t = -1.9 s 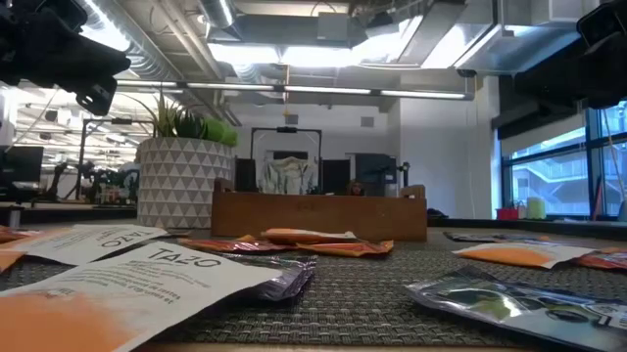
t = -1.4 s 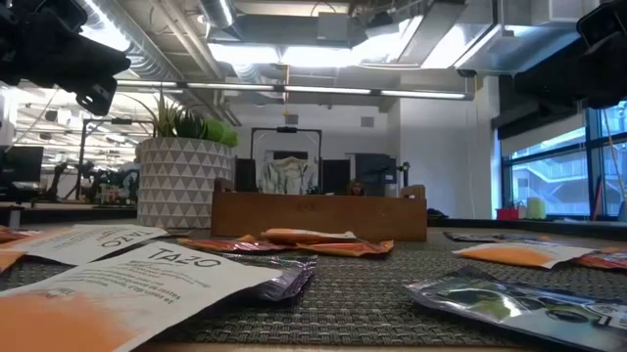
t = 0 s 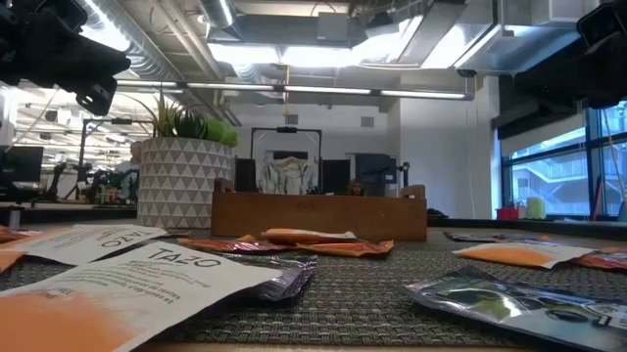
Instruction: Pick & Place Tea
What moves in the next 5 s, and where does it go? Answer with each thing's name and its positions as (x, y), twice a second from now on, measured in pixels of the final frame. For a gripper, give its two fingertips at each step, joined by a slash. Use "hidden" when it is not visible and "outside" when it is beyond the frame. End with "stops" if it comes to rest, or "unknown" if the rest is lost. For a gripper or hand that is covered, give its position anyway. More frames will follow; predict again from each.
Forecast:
robot's left gripper: (126, 61)/(122, 57) (126, 61)/(122, 57) (126, 61)/(122, 57) (126, 61)/(122, 57) (126, 61)/(122, 57) (126, 61)/(122, 57) (126, 60)/(123, 57) (140, 63)/(138, 60) (148, 72)/(147, 70) stops
robot's right gripper: (530, 78)/(515, 86) (530, 78)/(515, 86) (530, 78)/(515, 86) (530, 78)/(515, 86) (530, 78)/(515, 86) (527, 69)/(513, 81) (493, 40)/(483, 54) (482, 62)/(462, 90) (476, 172)/(496, 188) (482, 218)/(504, 223) (488, 240)/(512, 243)

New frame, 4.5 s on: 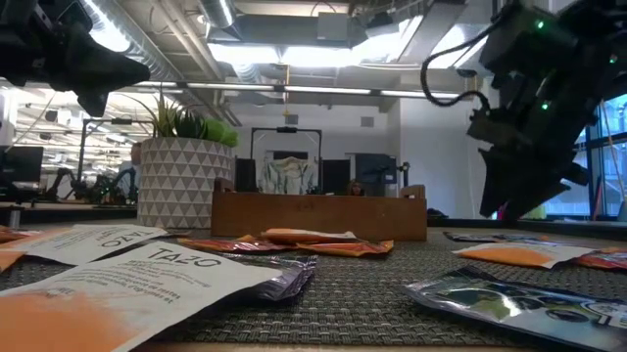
dark green tea packet: (482, 238) (482, 238) (485, 236) (489, 234) (493, 233) (478, 205) (426, 151) (381, 129) (376, 164) (380, 172) (385, 172)
robot's right gripper: (482, 218)/(504, 223) (488, 240)/(512, 243) (496, 243)/(512, 244) (506, 245)/(514, 245) (516, 237)/(517, 237) (491, 196)/(491, 196) (430, 117)/(431, 117) (386, 107)/(386, 107) (384, 152)/(384, 152) (391, 153)/(391, 153) (398, 157)/(397, 156)

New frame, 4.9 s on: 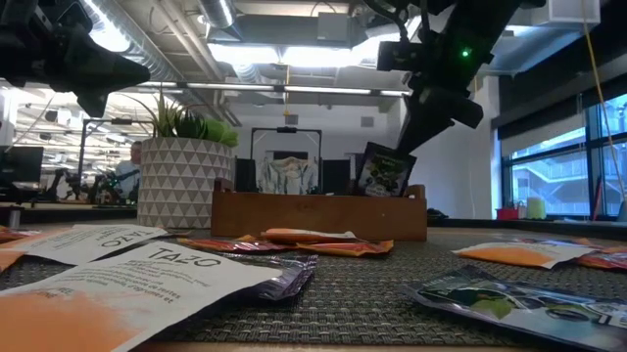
dark green tea packet: (385, 172) (383, 171) (379, 170) (380, 173) (381, 180) (382, 188) (382, 194) (382, 194) (382, 194) (382, 194) (378, 199)
robot's left gripper: (148, 74)/(147, 71) (148, 74)/(147, 71) (148, 74)/(147, 71) (148, 74)/(147, 71) (148, 75)/(146, 72) (148, 75)/(146, 72) (148, 75)/(146, 72) (143, 49)/(141, 46) (182, 19)/(182, 19) (257, 58)/(257, 58) (271, 127)/(271, 127)
robot's right gripper: (398, 157)/(398, 156) (396, 156)/(395, 155) (389, 152)/(389, 151) (388, 152)/(388, 152) (385, 156)/(385, 155) (384, 159)/(383, 156) (381, 127)/(379, 124) (394, 153)/(386, 153) (384, 146)/(380, 147) (374, 167)/(373, 162) (373, 181)/(373, 173)

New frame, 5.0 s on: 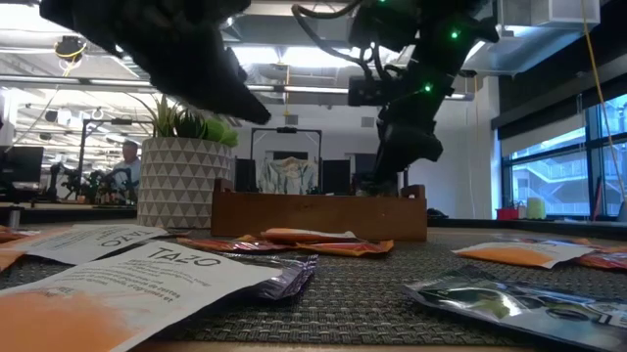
white and orange Tazo tea packet: (310, 236) (310, 236) (313, 231) (315, 230) (316, 229) (316, 229) (316, 228) (323, 223) (319, 119) (324, 136) (327, 160)
red and orange tea packet: (346, 248) (346, 248) (348, 248) (349, 248) (351, 249) (351, 250) (351, 250) (364, 251) stops
robot's left gripper: (270, 122)/(270, 122) (281, 194)/(281, 194) (278, 246)/(278, 246) (274, 252)/(274, 252) (273, 253)/(273, 253) (274, 252)/(274, 252) (275, 251)/(275, 252) (273, 227)/(273, 227) (257, 38)/(256, 37) outside outside
robot's right gripper: (374, 182)/(374, 175) (357, 161)/(359, 158) (359, 182)/(368, 186) (348, 186)/(361, 193) (344, 200)/(373, 215) (335, 226)/(356, 236) (342, 226)/(349, 229) (347, 222)/(347, 222) (341, 100)/(341, 100) (339, 121)/(339, 121) (339, 151)/(339, 151)

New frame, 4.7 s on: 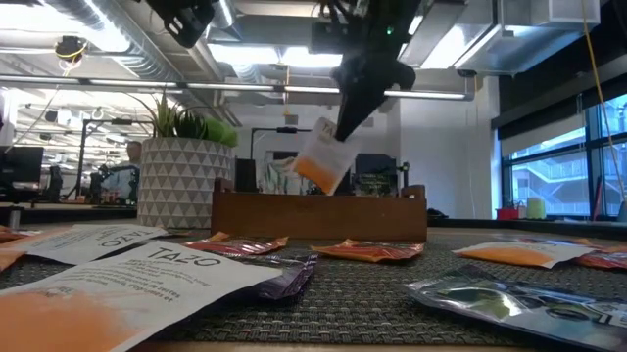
white and orange Tazo tea packet: (326, 156) (328, 163) (324, 177) (317, 195) (319, 200) (319, 200) (319, 200) (319, 201) (316, 201) (311, 199) (309, 198)
robot's left gripper: outside outside outside outside outside outside (219, 0)/outside (219, 1)/(218, 0) (218, 2)/(218, 1) (218, 3)/(217, 2) (226, 17)/(226, 17)
robot's right gripper: (339, 141)/(339, 141) (340, 153)/(339, 153) (339, 153)/(339, 153) (340, 153)/(338, 152) (332, 146)/(330, 146) (331, 170)/(329, 170) (327, 187)/(325, 186) (328, 189)/(327, 187) (328, 196)/(326, 195) (316, 174)/(315, 173) (319, 182)/(318, 180)

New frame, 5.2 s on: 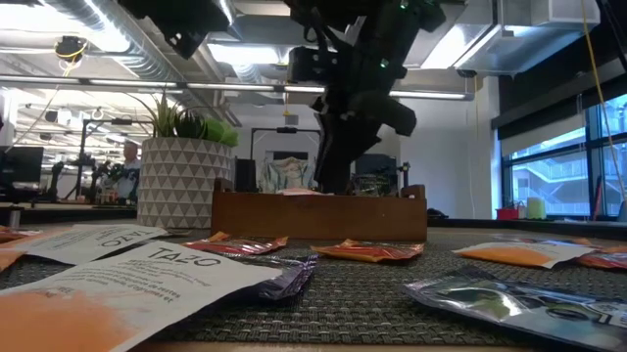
dark green tea packet: (377, 197) (377, 197) (377, 197) (369, 197) (362, 198) stops
white and orange Tazo tea packet: (309, 198) (309, 198) (309, 198) (301, 195) (294, 194) (311, 179) (328, 166) (321, 171) (315, 177) (319, 176) (320, 176)
robot's right gripper: (319, 182)/(316, 179) (303, 185)/(297, 171) (299, 198)/(294, 186) (301, 203)/(299, 195) (302, 195)/(302, 193) (315, 164)/(315, 164) (323, 141)/(323, 141) (320, 158)/(320, 158) (313, 153)/(312, 153) stops

